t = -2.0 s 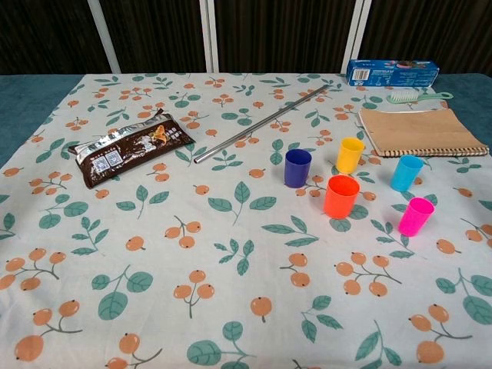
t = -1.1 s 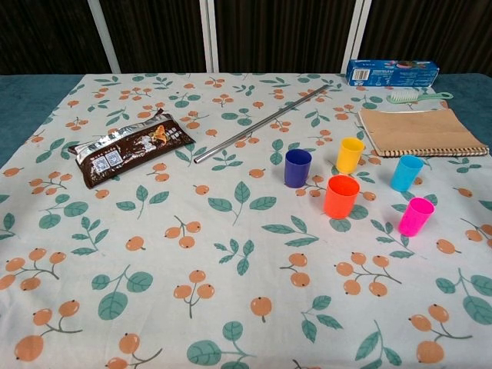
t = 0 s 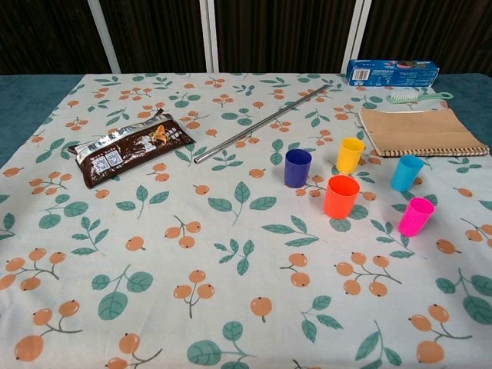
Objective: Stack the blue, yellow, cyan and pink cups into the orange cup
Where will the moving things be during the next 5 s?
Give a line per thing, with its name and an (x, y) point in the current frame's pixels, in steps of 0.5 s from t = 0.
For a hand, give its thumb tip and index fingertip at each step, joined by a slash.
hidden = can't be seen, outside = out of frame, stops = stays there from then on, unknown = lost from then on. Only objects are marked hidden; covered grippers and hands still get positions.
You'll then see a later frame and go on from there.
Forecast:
dark blue cup: (297, 168) (297, 168) (297, 168) (297, 168) (297, 168) (297, 168) (297, 168) (297, 168) (295, 150) (335, 154) (352, 163)
five-fingered robot hand: outside (398, 112)/(367, 41) (311, 129)/(290, 90) (296, 152)/(280, 119) (294, 167)/(279, 138) (296, 171)/(285, 145) (298, 172)/(288, 150) (298, 172)/(290, 150) (298, 154)/(288, 131) (340, 159)/(325, 136) (357, 169)/(341, 146)

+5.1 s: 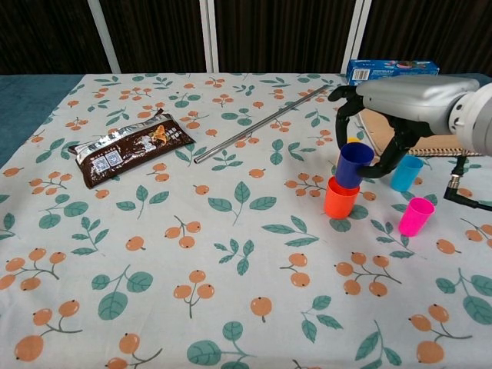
dark blue cup: (354, 165) (353, 180) (341, 196) stops
yellow cup: (350, 155) (350, 155) (350, 155) (350, 155) (350, 155) (350, 155) (350, 155) (349, 155) (348, 148) (351, 139) (365, 155)
five-fingered robot hand: (358, 171)/(343, 148) (360, 186)/(342, 163) (345, 161)/(318, 115) (338, 135)/(321, 103) (347, 150)/(331, 121) (355, 153)/(341, 129) (357, 155)/(347, 137) (354, 155)/(346, 136) (354, 148)/(346, 129) (360, 140)/(348, 119) (376, 159)/(360, 135)

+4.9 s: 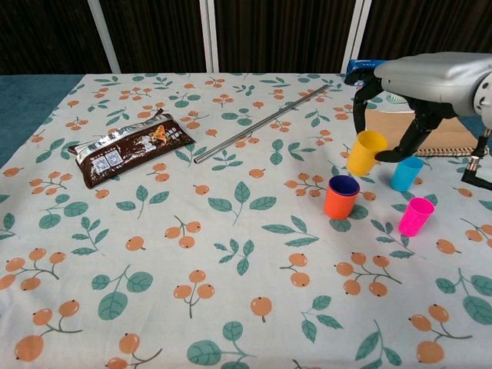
yellow cup: (366, 153) (359, 165) (356, 173) (351, 182) (342, 194) stops
cyan cup: (406, 173) (406, 173) (406, 173) (406, 173) (406, 173) (406, 173) (406, 173) (406, 173) (404, 171) (399, 160) (365, 149)
five-fingered robot hand: (377, 156)/(361, 133) (371, 168)/(354, 145) (367, 177)/(351, 153) (367, 179)/(347, 149) (388, 159)/(360, 111) (429, 161)/(409, 132) (421, 175)/(405, 151) (414, 176)/(401, 155) (410, 172)/(401, 153) (405, 161)/(396, 142) (375, 149)/(362, 129)

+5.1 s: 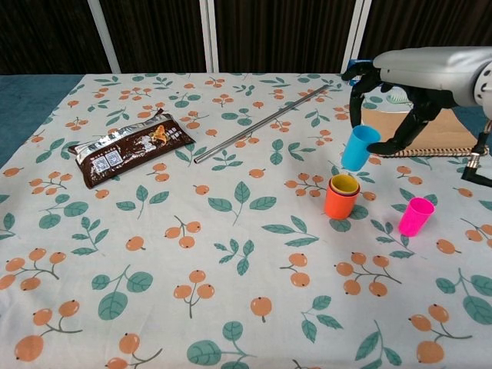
cyan cup: (360, 148) (344, 155) (346, 166) (350, 173) (348, 185) (343, 194) stops
pink cup: (416, 217) (416, 217) (416, 217) (416, 217) (416, 217) (416, 217) (416, 217) (416, 217) (416, 217) (417, 217) (414, 203)
five-fingered robot hand: (370, 148)/(357, 127) (353, 155)/(340, 133) (355, 167)/(342, 145) (358, 174)/(345, 152) (372, 175)/(350, 142) (399, 182)/(366, 134) (423, 214)/(395, 178) (422, 218)/(403, 191) (424, 219)/(408, 197) (425, 218)/(411, 199) (422, 206)/(410, 186)

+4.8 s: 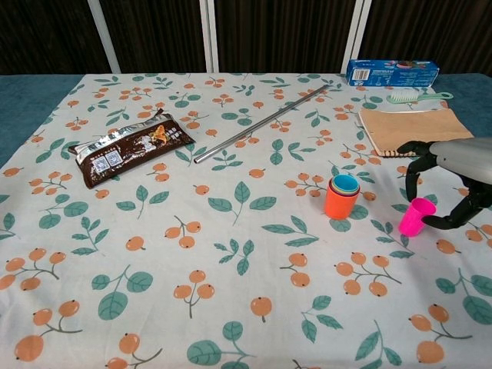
pink cup: (417, 217) (409, 175) (380, 153) (358, 152) (363, 162) (364, 168) (358, 169) (353, 172) (351, 174) (344, 194) (344, 194)
five-fingered robot hand: (424, 220)/(411, 200) (419, 177)/(406, 158) (389, 154)/(376, 134) (365, 152)/(352, 133) (371, 161)/(358, 144) (371, 168)/(358, 149) (363, 170)/(351, 151) (358, 173)/(346, 154) (355, 175)/(342, 156) (377, 161)/(337, 91) outside

